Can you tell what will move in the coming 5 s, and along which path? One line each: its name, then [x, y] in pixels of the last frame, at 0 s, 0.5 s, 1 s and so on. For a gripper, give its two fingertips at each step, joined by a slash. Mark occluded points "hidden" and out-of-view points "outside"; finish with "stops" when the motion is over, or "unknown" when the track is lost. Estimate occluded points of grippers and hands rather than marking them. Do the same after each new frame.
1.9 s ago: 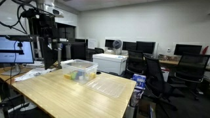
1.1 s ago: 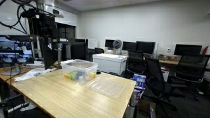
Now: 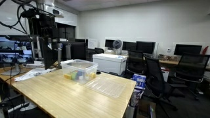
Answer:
clear plastic bin: [79, 71] [79, 71] [79, 71] [79, 71] [79, 71] [79, 71] [79, 71] [79, 71] [76, 72] [68, 76] [65, 77]
blue cube: [79, 73] [79, 73] [79, 73] [79, 73] [79, 73] [79, 73] [79, 73] [79, 74] [76, 76] [69, 79] [66, 81]
plain wooden cube: [86, 72] [86, 72] [86, 72] [86, 72] [86, 72] [86, 72] [86, 72] [86, 73] [83, 74] [77, 77] [74, 78]
gripper: [54, 46]/[48, 45] [61, 48]/[54, 47] [74, 52]/[67, 51] [78, 54]/[70, 53] [78, 54]/[70, 53] [84, 57]/[75, 57] [83, 61]/[75, 61] [78, 67]/[74, 67] [68, 71]/[67, 71] [59, 75]/[59, 75] [55, 77]/[55, 77]

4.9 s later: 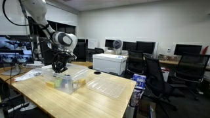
blue cube: [66, 81] [66, 81] [66, 81] [66, 81] [67, 81] [71, 72] [75, 63] [83, 57] [95, 60] [99, 68] [100, 75]
gripper: [55, 77]/[55, 77] [68, 74]/[65, 74] [77, 74]/[71, 74] [72, 76]/[68, 75] [70, 79]/[67, 78] [71, 81]/[69, 80] [76, 66]/[74, 66] [85, 57]/[83, 57] [99, 60]/[97, 59] [100, 71]/[100, 69] [101, 76]/[101, 73]

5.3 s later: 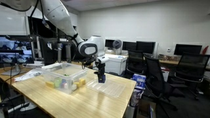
clear plastic bin: [65, 77] [65, 77] [65, 77] [65, 77] [65, 77] [65, 77] [66, 76] [69, 76] stops
blue cube: [102, 79] [102, 81] [102, 83] stops
gripper: [102, 81]/[103, 78] [101, 84]/[103, 81] [99, 81]/[102, 77] [86, 66]/[87, 63] [77, 64]/[75, 62] [75, 74]/[69, 72] [80, 79]/[72, 79] [81, 77]/[73, 78] [82, 76]/[74, 76] [82, 80]/[76, 80] [82, 79]/[78, 79]

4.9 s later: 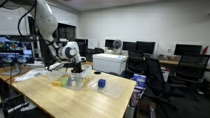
plain wooden cube: [77, 78] [76, 68] [79, 59] [86, 57] [93, 60] [98, 65] [100, 70] [102, 72] [102, 75] stops
gripper: [82, 79]/[78, 79] [79, 70]/[75, 70] [83, 60]/[79, 60] [90, 60]/[85, 59] [97, 62]/[91, 61] [102, 69]/[96, 68] [104, 73]/[98, 72] [106, 75]/[100, 75] [105, 78]/[100, 77] stops

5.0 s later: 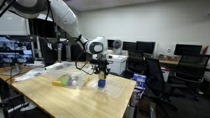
gripper: [105, 79]/[100, 78] [105, 79]/[100, 78] [104, 80]/[99, 79] [105, 79]/[100, 78] [104, 80]/[99, 79] [104, 80]/[99, 79] [105, 80]/[100, 79] [105, 80]/[100, 79] [105, 79]/[98, 78] [105, 75]/[96, 74] [98, 60]/[89, 60]

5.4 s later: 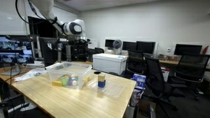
gripper: [87, 61]/[78, 61] [78, 68]/[69, 67] [74, 74]/[66, 73] [73, 76]/[66, 75] [71, 76]/[69, 76] [75, 77]/[72, 77] [80, 77]/[72, 78] [80, 78]/[71, 80] [78, 81]/[70, 82] [76, 83]/[69, 83] [77, 82]/[70, 82]

